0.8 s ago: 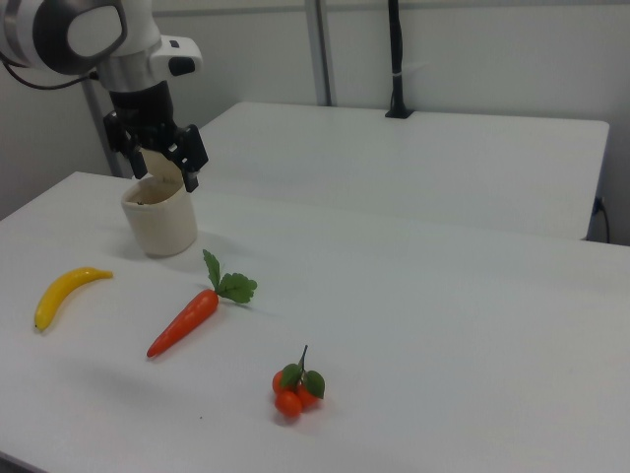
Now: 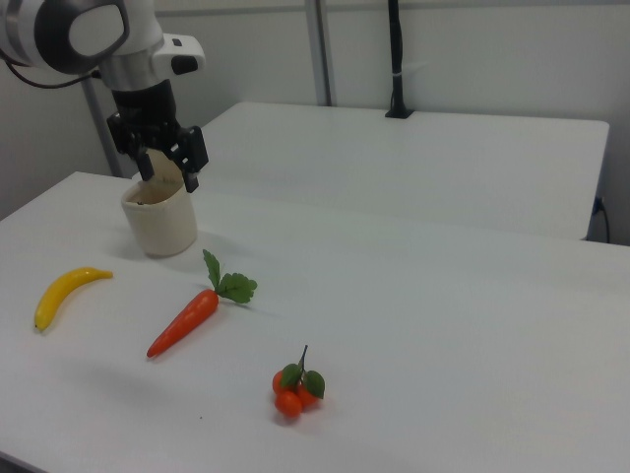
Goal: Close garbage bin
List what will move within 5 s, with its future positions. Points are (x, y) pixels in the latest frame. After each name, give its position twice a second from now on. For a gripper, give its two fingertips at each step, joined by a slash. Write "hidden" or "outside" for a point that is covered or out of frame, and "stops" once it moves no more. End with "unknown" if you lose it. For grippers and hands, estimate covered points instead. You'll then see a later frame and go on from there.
gripper: (195, 190)/(152, 179) (181, 190)/(169, 187) (173, 188)/(173, 187) (171, 188)/(170, 188) (175, 181)/(174, 180) (162, 144)/(161, 144) (167, 118)/(167, 118) (169, 123)/(168, 123) (169, 129)/(168, 129) (171, 137)/(170, 137) (164, 138)/(163, 138)

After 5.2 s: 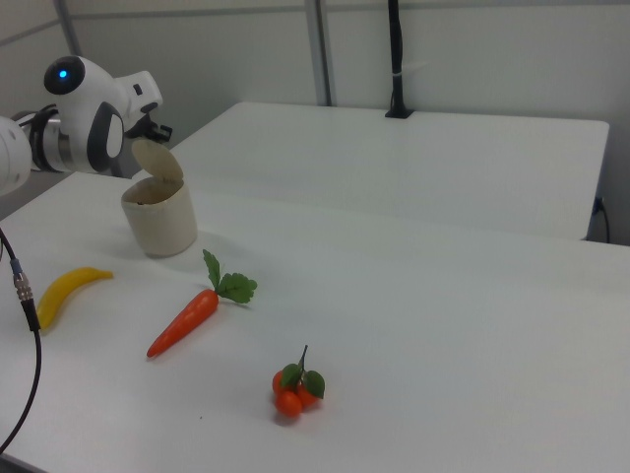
cream garbage bin lid: (157, 161) (155, 172) (152, 183) (152, 189) (153, 191) stops
gripper: (162, 140)/(162, 140) (155, 154)/(155, 154) (153, 181)/(153, 181) (152, 198)/(151, 197) (151, 199)/(151, 199) (151, 200)/(150, 200) (151, 201)/(151, 201) (149, 198)/(149, 198) (141, 178)/(140, 178) (160, 177)/(137, 169) (156, 176)/(125, 164)

